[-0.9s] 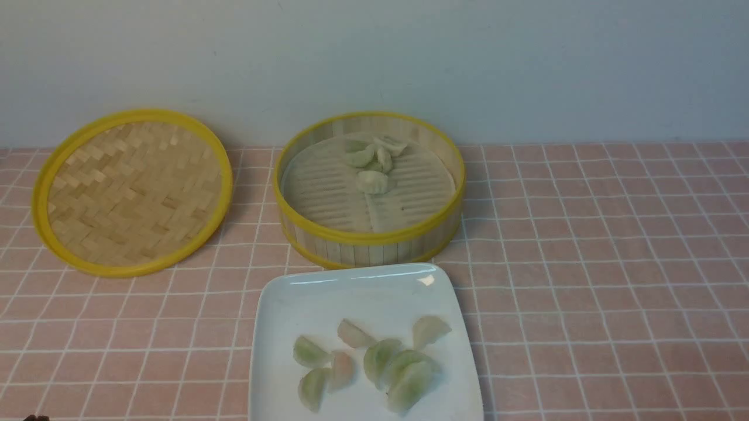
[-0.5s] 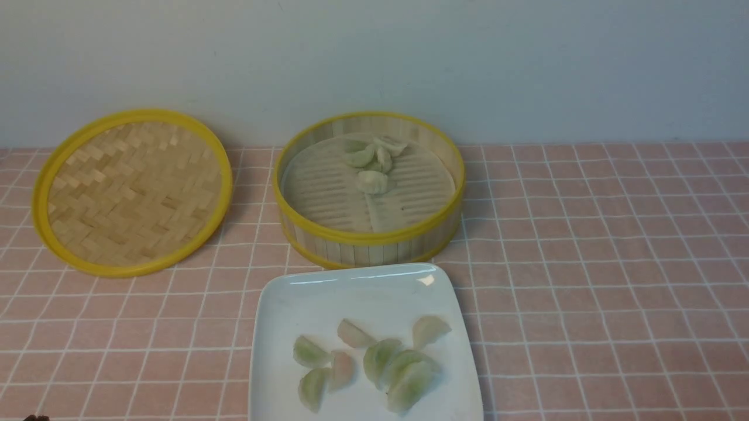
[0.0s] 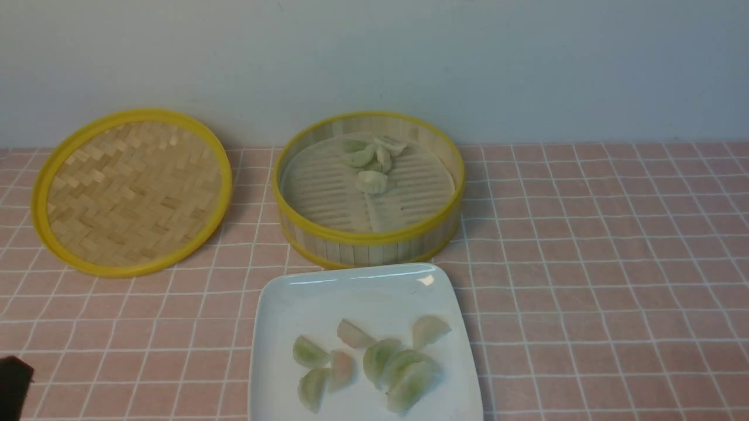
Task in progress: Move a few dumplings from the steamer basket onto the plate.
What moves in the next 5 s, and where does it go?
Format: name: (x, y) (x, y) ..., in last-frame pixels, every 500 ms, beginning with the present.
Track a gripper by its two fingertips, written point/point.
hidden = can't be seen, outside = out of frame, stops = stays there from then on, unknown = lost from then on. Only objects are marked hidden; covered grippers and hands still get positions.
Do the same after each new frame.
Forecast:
pale white-green dumpling: (372, 182) (372, 182) (372, 182) (372, 182) (372, 182) (372, 182) (372, 182) (372, 182) (345, 120) (279, 239) (310, 296)
robot's left gripper: (22, 373)/(22, 373) outside (148, 187)/(148, 187) (345, 136)/(345, 136) (386, 148)/(386, 148) (369, 157)/(376, 161) (363, 165)/(387, 184) (364, 173)/(382, 187) (353, 105)/(374, 121) (283, 217)/(312, 227) (309, 269)/(336, 282)

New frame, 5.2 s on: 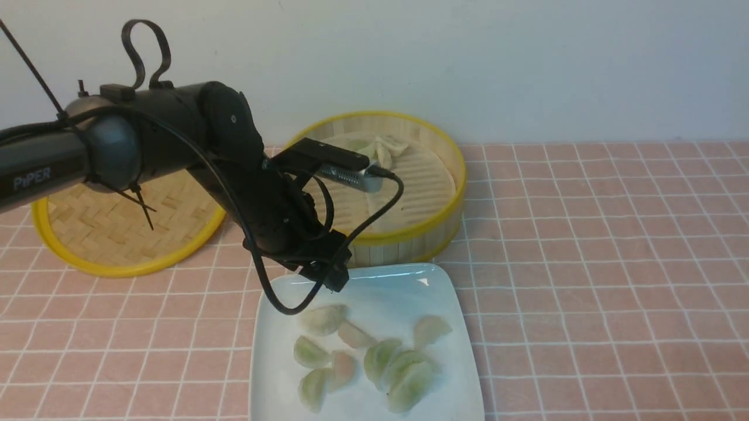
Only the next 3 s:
robot's left gripper: (306, 266)/(343, 283) (283, 151)/(283, 152) (86, 172)/(86, 172) (17, 299)/(17, 299) (19, 312)/(19, 312) outside outside

